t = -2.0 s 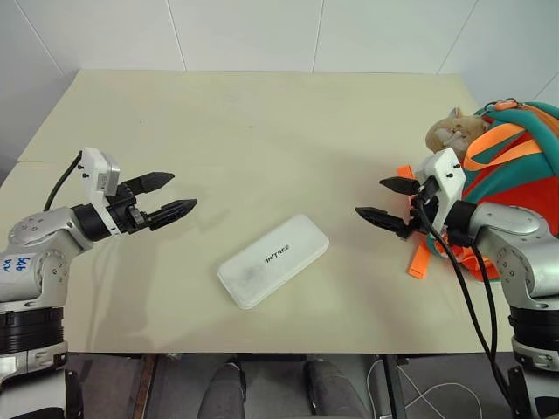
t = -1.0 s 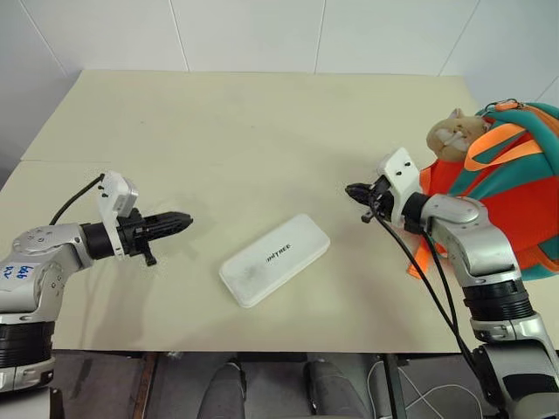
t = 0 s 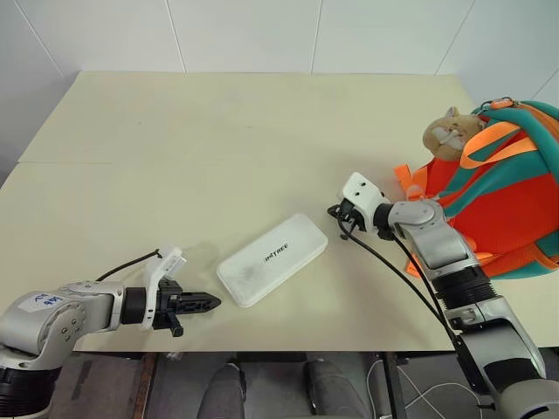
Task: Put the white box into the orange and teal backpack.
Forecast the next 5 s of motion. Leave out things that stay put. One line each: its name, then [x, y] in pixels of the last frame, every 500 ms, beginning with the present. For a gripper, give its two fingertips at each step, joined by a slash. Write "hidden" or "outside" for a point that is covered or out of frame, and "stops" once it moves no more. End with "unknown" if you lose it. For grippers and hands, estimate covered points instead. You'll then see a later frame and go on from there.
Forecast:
white box: [273, 260] [278, 264] [285, 268] [288, 274] [288, 274] [288, 274] [289, 274] [293, 273] [295, 273] [299, 276] [305, 281]
left gripper: [218, 300]/[222, 302] [222, 282]/[226, 285] [226, 266]/[230, 269] [227, 256]/[230, 258] [218, 254]/[223, 254] [208, 252]/[216, 250] [213, 254]/[223, 246] [232, 259]/[242, 244] [243, 261]/[255, 246] [252, 261]/[266, 249] [263, 262]/[276, 253]
right gripper: [329, 209]/[327, 211] [335, 225]/[332, 228] [343, 245]/[341, 249] [351, 258]/[348, 264] [363, 241]/[356, 259] [374, 225]/[364, 254] [376, 223]/[364, 256] [367, 225]/[356, 258] [362, 225]/[352, 258] [360, 225]/[349, 258] [356, 225]/[343, 257]

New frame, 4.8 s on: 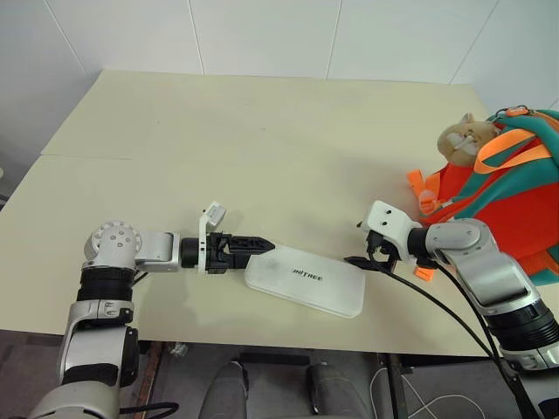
white box: [305, 279] [306, 285] [306, 285] [306, 285] [305, 285] [302, 285] [299, 286] [293, 278] [272, 249] [252, 240] [238, 232]
left gripper: [259, 260]/[275, 247] [268, 264]/[278, 263] [268, 263]/[277, 262] [267, 262]/[277, 261] [267, 262]/[276, 262] [264, 269]/[272, 269] [260, 276]/[269, 277] [256, 271]/[263, 272] [236, 244]/[243, 242] [216, 238]/[224, 241] [203, 234]/[210, 240]
right gripper: [356, 226]/[343, 258] [355, 223]/[341, 256] [364, 235]/[354, 270] [374, 247]/[366, 283] [374, 255]/[368, 293] [368, 244]/[361, 281] [363, 234]/[354, 270] [365, 217]/[352, 252] [378, 198]/[360, 231] [391, 197]/[370, 229] [415, 210]/[390, 238]

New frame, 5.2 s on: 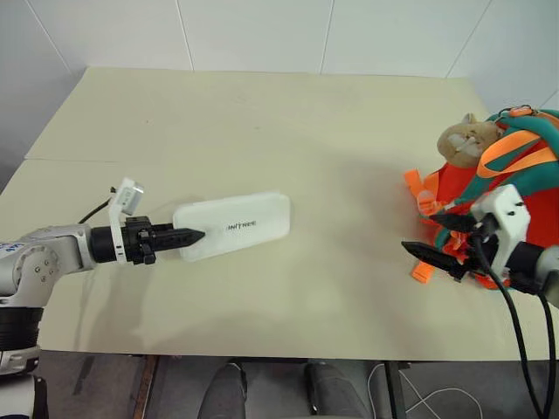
white box: [231, 225] [233, 186] [236, 168] [215, 154] [199, 145] [188, 138] [187, 126] [196, 114] [205, 154] [221, 150] [239, 152]
orange and teal backpack: [516, 198] [518, 196] [510, 194] [487, 177] [434, 157] [377, 161] [356, 185] [360, 178] [363, 180] [369, 184] [376, 183]
beige plush zipper charm: [466, 142] [472, 138] [461, 139] [436, 124] [366, 111] [302, 142] [287, 189] [296, 182] [305, 184] [312, 189] [314, 185]
left gripper: [198, 229]/[205, 234] [194, 196]/[203, 202] [194, 182]/[204, 187] [180, 169]/[190, 174] [168, 159]/[177, 164] [158, 153]/[168, 159] [151, 141]/[162, 148] [138, 140]/[155, 151] [148, 164]/[166, 180] [167, 155]/[182, 175] [188, 147]/[197, 168]
right gripper: [428, 216]/[401, 243] [477, 217]/[441, 239] [463, 189]/[441, 189] [414, 154]/[401, 154] [341, 136]/[334, 138] [310, 172]/[301, 175] [324, 230]/[314, 239] [335, 227]/[327, 234] [333, 223]/[324, 230] [337, 231]/[328, 239] [338, 235]/[330, 242]

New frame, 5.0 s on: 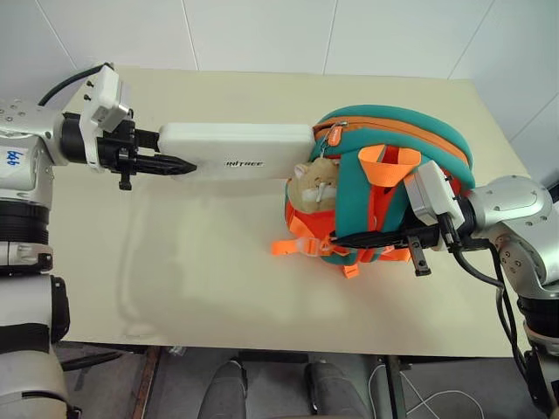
white box: [239, 152] [226, 86] [220, 95] [212, 117] [216, 145] [257, 161] [299, 174] hidden hidden hidden hidden
orange and teal backpack: [376, 183] [369, 189] [360, 194] [356, 193] [354, 192] [357, 189] [357, 185] [357, 182] [354, 183] stops
beige plush zipper charm: [314, 185] [300, 200] [293, 206] [293, 205] [292, 204] [290, 202] [284, 195] [280, 186] stops
left gripper: [188, 147]/[197, 168] [171, 90]/[184, 113] [160, 105]/[175, 126] [148, 128]/[166, 148] [157, 148]/[172, 169] [211, 151]/[220, 174] [273, 164]/[275, 182] [292, 159]/[288, 187] [257, 150]/[264, 185] [252, 143]/[259, 157] [279, 167]/[284, 175]
right gripper: [338, 235]/[330, 242] [333, 251]/[325, 259] [333, 254]/[325, 263] [334, 251]/[326, 260] [334, 249]/[326, 258] [330, 246]/[322, 253] [324, 242]/[316, 250] [319, 238]/[311, 245] [316, 238]/[308, 245] [314, 236]/[306, 243] [312, 234]/[304, 241]

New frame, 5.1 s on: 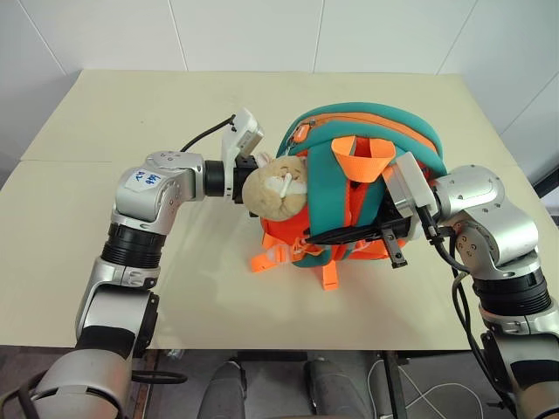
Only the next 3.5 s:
beige plush zipper charm: [276, 187] [278, 186] [279, 186] [263, 181] [239, 173] [226, 192] [238, 217] [246, 207]
left gripper: [286, 173]/[290, 182] [250, 156]/[258, 172] [264, 167]/[279, 209] [251, 169]/[263, 200] [226, 165]/[235, 185] [212, 184]/[219, 197] [218, 205]/[226, 221] [199, 186]/[214, 212]
right gripper: [312, 234]/[304, 240] [312, 233]/[304, 239] [311, 232]/[303, 238] [312, 234]/[304, 240] [314, 235]/[306, 242] [314, 236]/[306, 242] [325, 224]/[319, 242] [361, 196]/[360, 246]

